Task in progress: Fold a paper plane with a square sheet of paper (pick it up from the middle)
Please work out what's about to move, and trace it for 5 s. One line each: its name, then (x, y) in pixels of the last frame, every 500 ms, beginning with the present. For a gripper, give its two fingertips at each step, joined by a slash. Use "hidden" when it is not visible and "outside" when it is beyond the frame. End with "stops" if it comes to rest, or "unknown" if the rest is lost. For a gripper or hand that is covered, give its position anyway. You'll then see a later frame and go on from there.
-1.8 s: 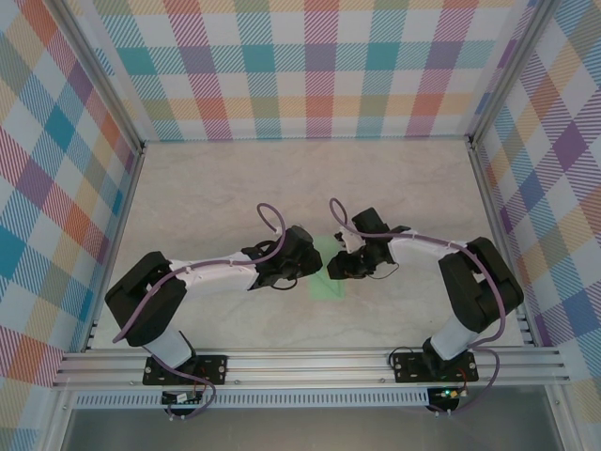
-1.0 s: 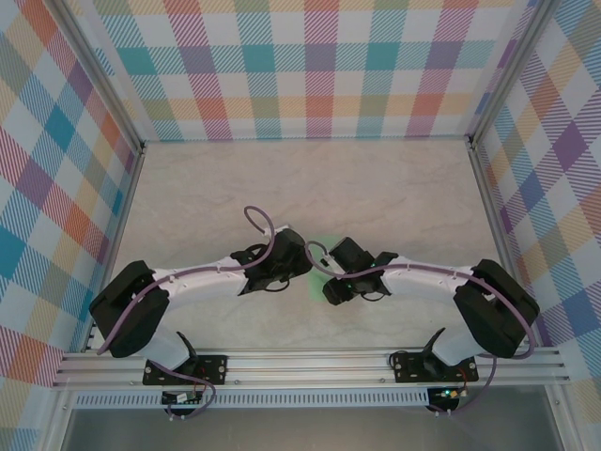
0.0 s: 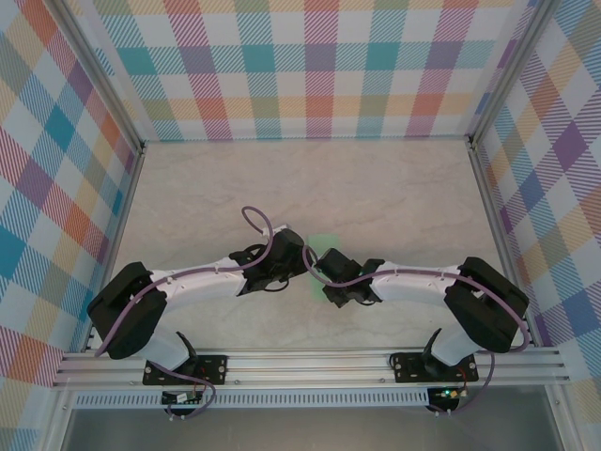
robot's left gripper: (299, 261)/(307, 258) (299, 261)/(307, 258) (301, 262)/(310, 259) (317, 268)/(325, 266) (324, 269)/(331, 267) stops
robot's right gripper: (334, 290)/(337, 287) (333, 287)/(333, 287) (332, 281)/(332, 280) (334, 285)/(334, 285) (335, 287)/(336, 287) (336, 286)/(338, 286) (338, 285)/(346, 285) (341, 289)/(346, 288) (345, 280)/(349, 279) (337, 289)/(337, 289) (338, 293)/(338, 293)

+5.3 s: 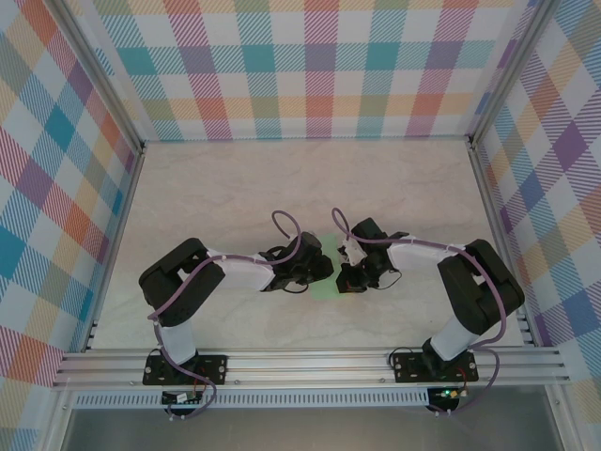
robot's left gripper: (324, 270)/(330, 269) (324, 270)/(330, 268) (324, 270)/(330, 268) (324, 270)/(331, 269) (326, 268)/(332, 267) (320, 264)/(326, 262) (319, 266)/(325, 264) (313, 265)/(319, 263) (306, 259)/(312, 256) (309, 253)/(315, 251) (318, 261)/(323, 259)
robot's right gripper: (339, 291)/(339, 291) (340, 291)/(341, 291) (343, 292)/(344, 292) (351, 294)/(352, 295) (338, 281)/(339, 281) (336, 281)/(337, 282) (336, 282)/(337, 282) (337, 281)/(339, 282) (337, 281)/(339, 282) (337, 281)/(339, 281) (333, 275)/(336, 275)

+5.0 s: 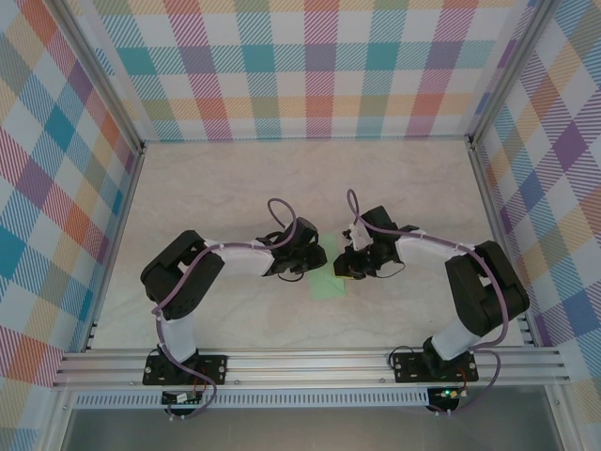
robot's right gripper: (333, 275)/(336, 275) (325, 278)/(326, 279) (331, 281)/(332, 281) (331, 281)/(333, 281) (328, 276)/(329, 277) (333, 285)/(335, 286) (340, 292)/(342, 293) (349, 292)/(352, 293) (340, 273)/(351, 275) (337, 275)/(347, 278) (335, 276)/(344, 279)

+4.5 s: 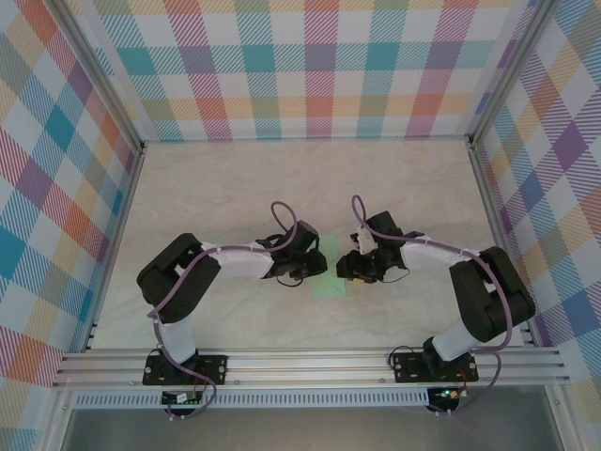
green folded paper: (327, 267) (326, 266) (325, 266) (332, 258) (354, 251) (345, 266) (332, 275) (332, 275) (332, 275) (331, 276) (324, 279)
robot's left gripper: (320, 268)/(324, 267) (320, 269)/(324, 268) (319, 269)/(323, 267) (310, 262)/(316, 260) (262, 252)/(271, 249) (235, 259)/(245, 254) (230, 269)/(243, 263) (244, 279)/(263, 272) (276, 273)/(289, 268) (293, 271)/(305, 267) (308, 266)/(314, 264)
robot's right gripper: (337, 275)/(347, 278) (335, 276)/(344, 279) (332, 273)/(339, 275) (337, 272)/(337, 272) (369, 249)/(369, 249) (334, 277)/(337, 275) (310, 272)/(342, 265) (344, 271)/(378, 271) (331, 279)/(343, 281) (328, 295)/(334, 298) (323, 289)/(334, 293)

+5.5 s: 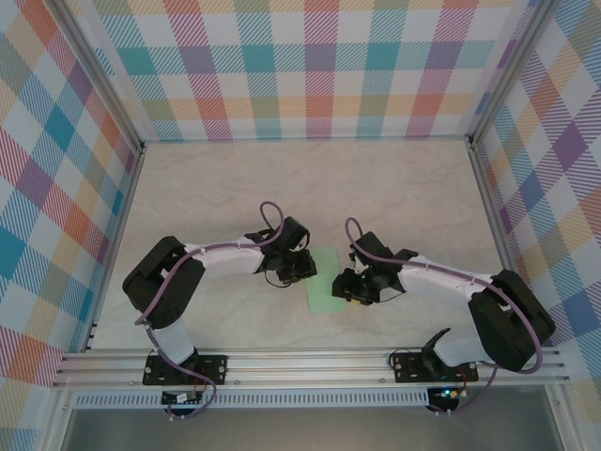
robot's right gripper: (335, 295)/(347, 298) (334, 294)/(347, 298) (334, 289)/(348, 295) (334, 290)/(346, 295) (334, 289)/(346, 294) (331, 287)/(344, 292) (330, 280)/(342, 283) (327, 282)/(337, 286) (331, 282)/(338, 284) (331, 277)/(340, 281) (331, 275)/(342, 280)

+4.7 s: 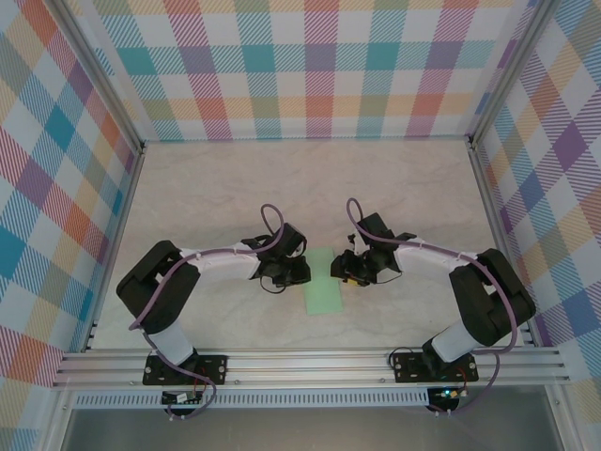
robot's left gripper: (303, 279)/(307, 278) (304, 280)/(307, 280) (304, 280)/(307, 280) (307, 281)/(316, 281) (318, 301)/(339, 315) (320, 293)/(329, 300) (323, 299)/(323, 299) (324, 296)/(324, 296) (322, 296)/(322, 296) (316, 293)/(316, 294) (310, 285)/(310, 285)
robot's right gripper: (332, 276)/(343, 280) (330, 278)/(341, 283) (328, 275)/(335, 278) (331, 278)/(332, 278) (330, 277)/(331, 277) (330, 277)/(331, 278) (329, 277)/(335, 279) (339, 263)/(350, 267) (329, 254)/(331, 255) (324, 264)/(326, 264) (325, 265)/(326, 265)

